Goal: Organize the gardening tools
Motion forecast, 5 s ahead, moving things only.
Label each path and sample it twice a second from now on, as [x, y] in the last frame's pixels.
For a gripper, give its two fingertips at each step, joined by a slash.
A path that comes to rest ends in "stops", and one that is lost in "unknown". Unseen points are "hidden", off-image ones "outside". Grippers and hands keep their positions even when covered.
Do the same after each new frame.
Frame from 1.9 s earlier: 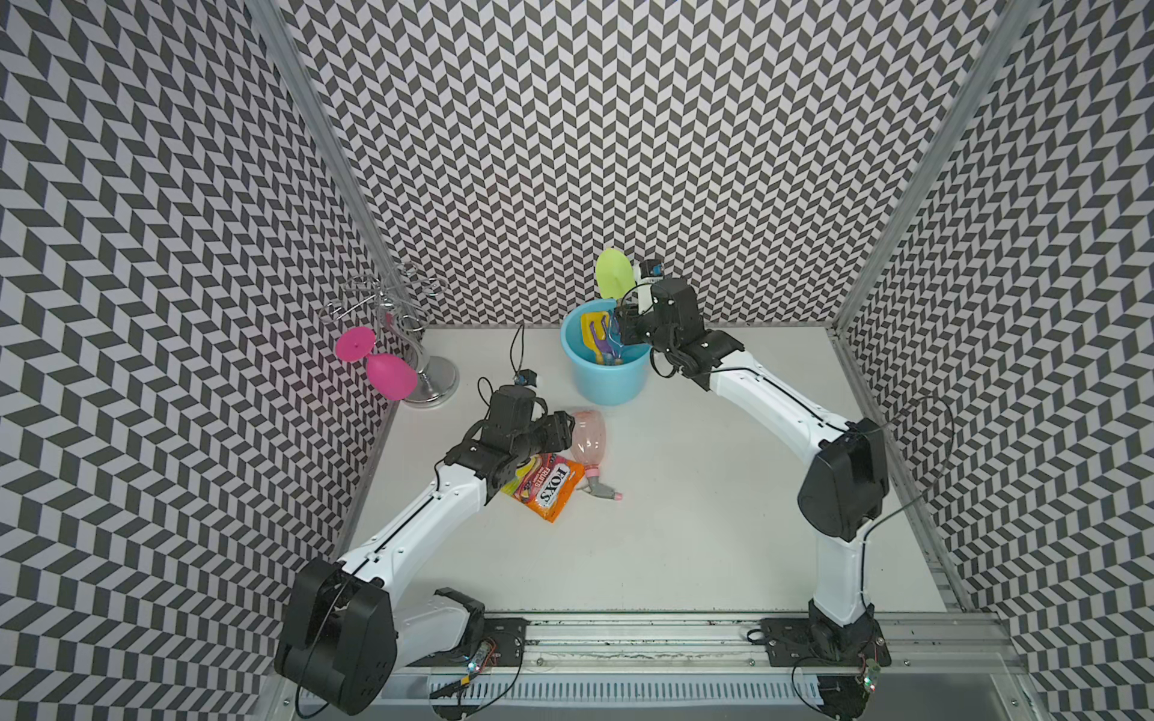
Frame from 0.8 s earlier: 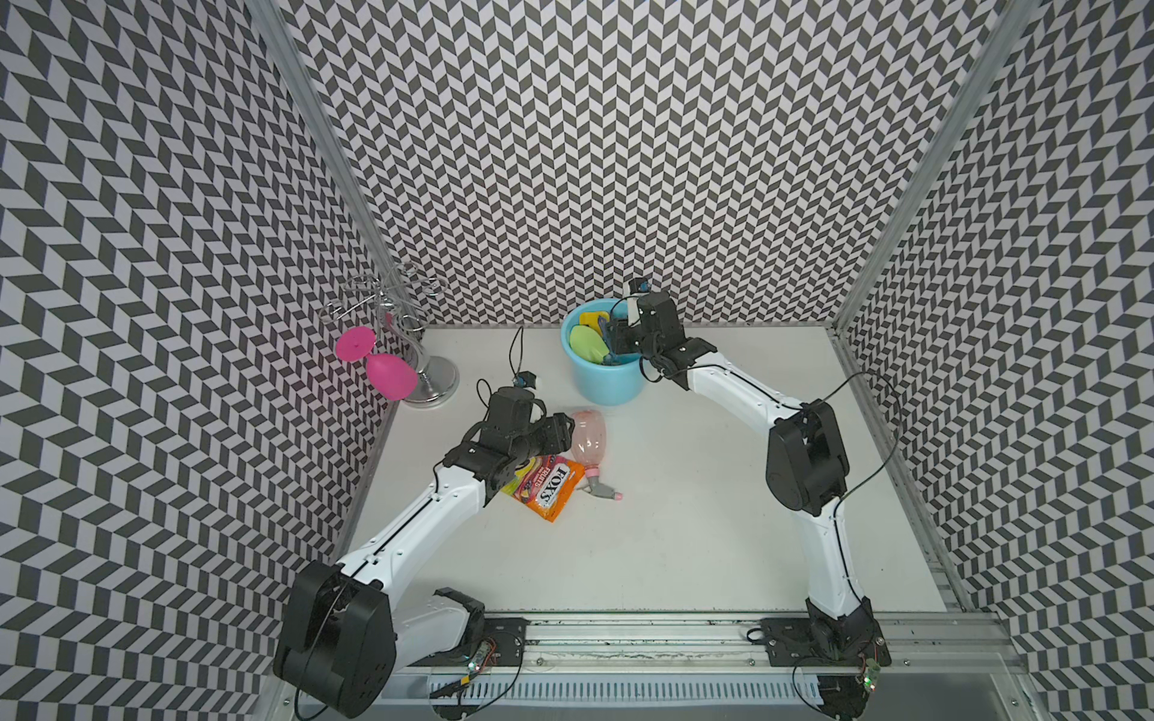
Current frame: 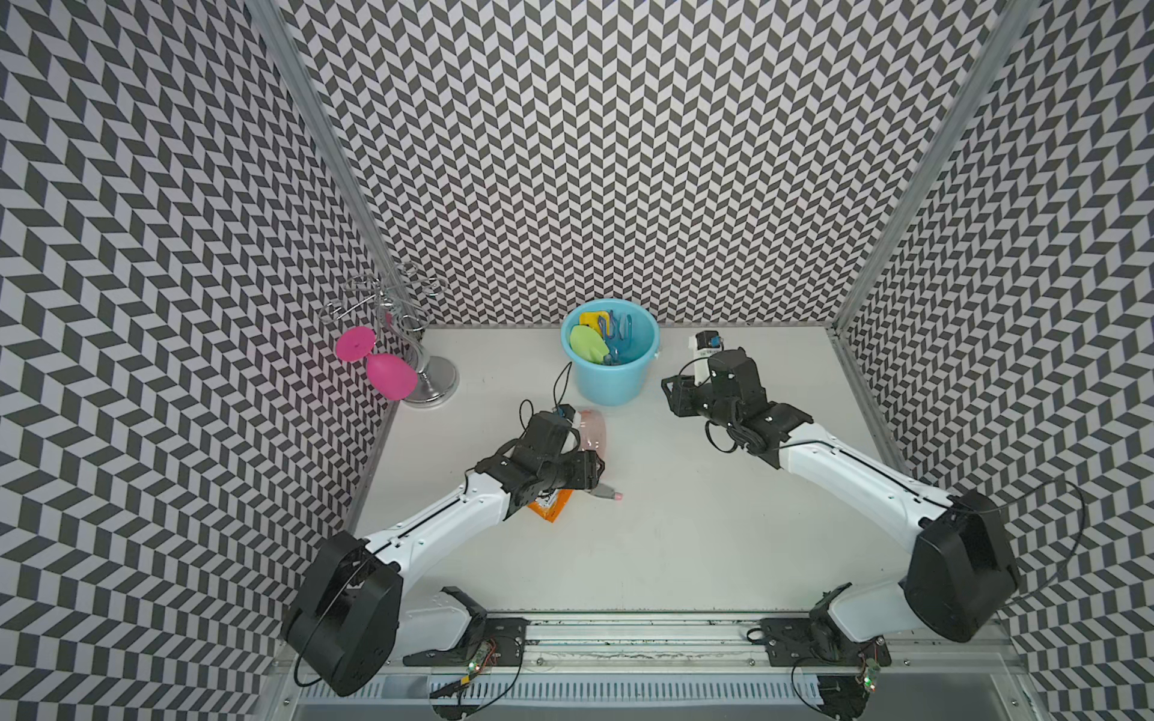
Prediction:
pink spray bottle: [591, 449] [591, 449] [591, 449] [591, 449] [596, 449] [613, 429] [627, 363] [634, 334] [636, 326] [635, 320] [634, 316]
robot's left gripper: [574, 465]/[602, 465] [574, 479]/[600, 478] [581, 475]/[602, 473] [582, 475]/[602, 474] [588, 470]/[602, 470] [603, 452]/[617, 452] [626, 388]/[640, 387] [644, 364]/[656, 360] [652, 356]/[662, 351] [638, 349]/[648, 344] [653, 353]/[662, 348]
robot's right gripper: [663, 382]/[681, 381] [679, 421]/[697, 421] [681, 425]/[699, 425] [682, 428]/[700, 428] [682, 430]/[700, 431] [687, 430]/[705, 430] [685, 431]/[701, 423] [667, 419]/[681, 402] [659, 391]/[672, 377] [668, 397]/[684, 383] [654, 371]/[666, 362]

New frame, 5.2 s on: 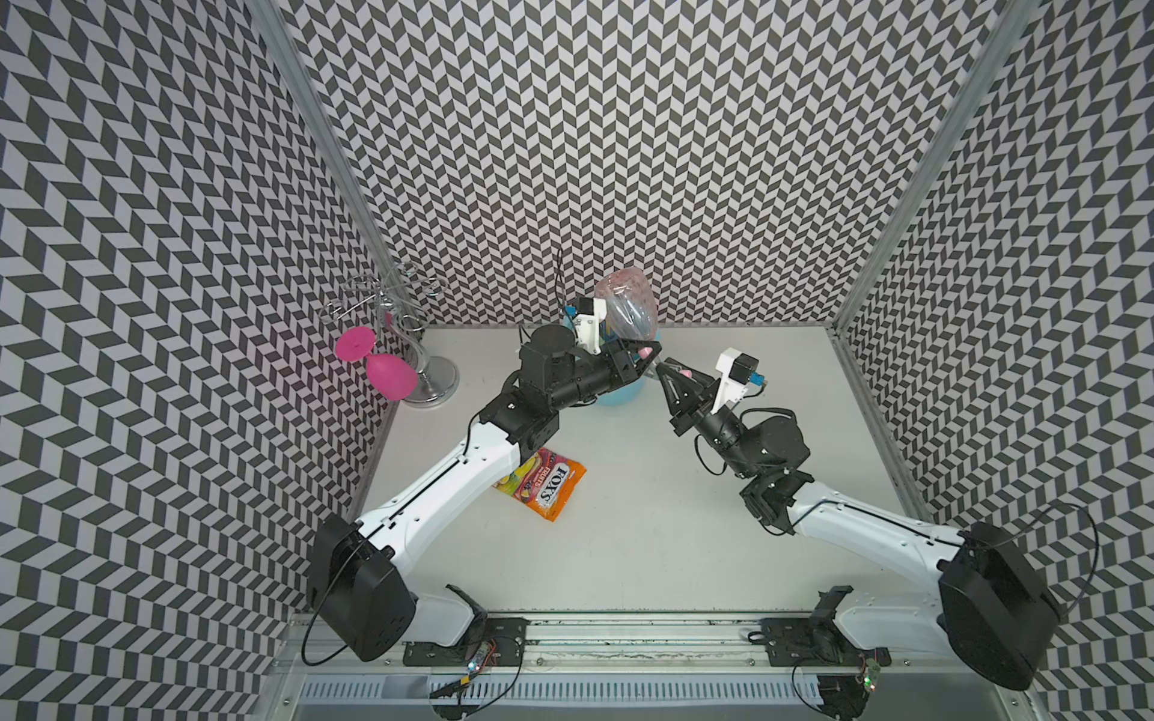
pink spray bottle: [633, 315] [650, 323] [655, 378] [644, 428] [652, 435] [653, 436] [658, 436] [665, 420] [668, 392] [674, 395] [679, 408]
robot's left gripper: [649, 351]/[658, 346] [618, 353]/[641, 348] [624, 369]/[655, 399] [645, 410]/[657, 449] [670, 430]/[674, 457] [671, 428]/[674, 445] [675, 434]/[678, 452] [680, 404]/[690, 418] [672, 356]/[683, 364] [677, 366]/[688, 373] [681, 380]/[691, 387]
robot's right gripper: [660, 365]/[664, 362] [684, 355]/[689, 354] [690, 393]/[695, 393] [682, 426]/[686, 426] [680, 430]/[684, 429] [678, 432]/[682, 431] [689, 419]/[701, 420] [748, 407]/[762, 413] [753, 417]/[766, 422] stops

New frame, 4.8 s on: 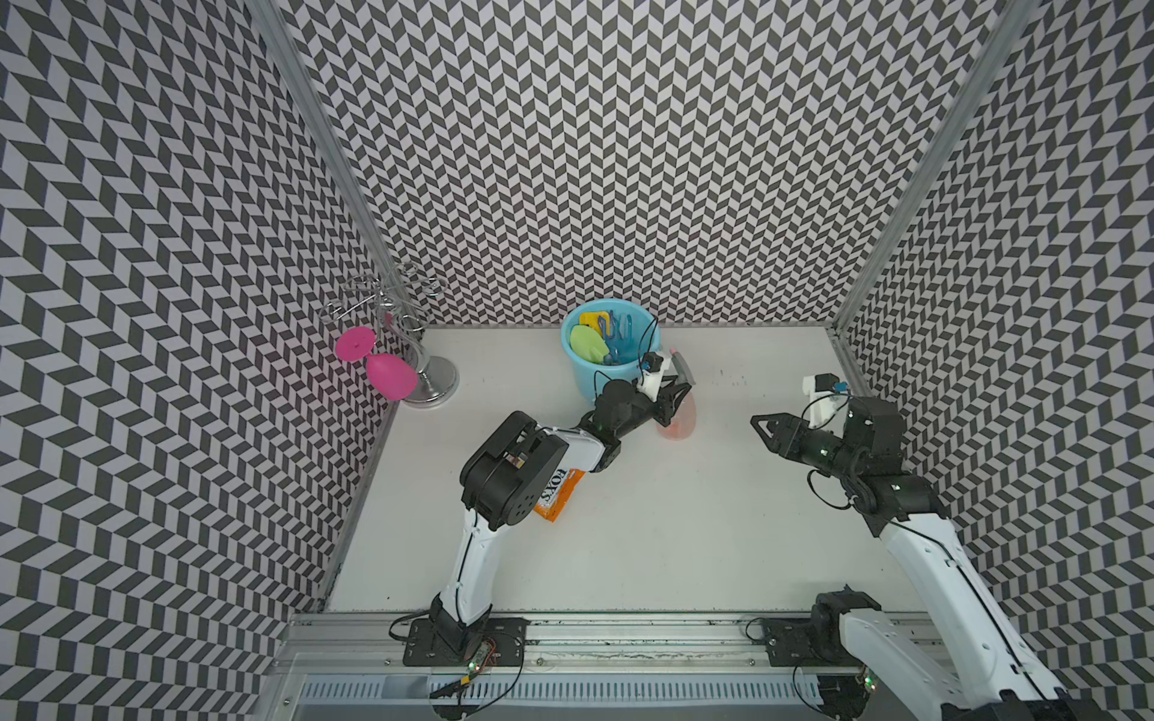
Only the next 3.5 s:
robot's left gripper: [680, 377]/[691, 384] [685, 383]/[695, 390] [677, 391]/[706, 415] [660, 392]/[693, 417] [618, 390]/[657, 411] [496, 362]/[540, 362] [458, 413]/[501, 406] [467, 417]/[510, 416]
robot's right gripper: [752, 419]/[767, 424] [751, 419]/[766, 424] [751, 419]/[766, 424] [750, 418]/[765, 423] [750, 397]/[784, 413] [763, 385]/[809, 398] [776, 410]/[825, 422] [775, 412]/[822, 422]

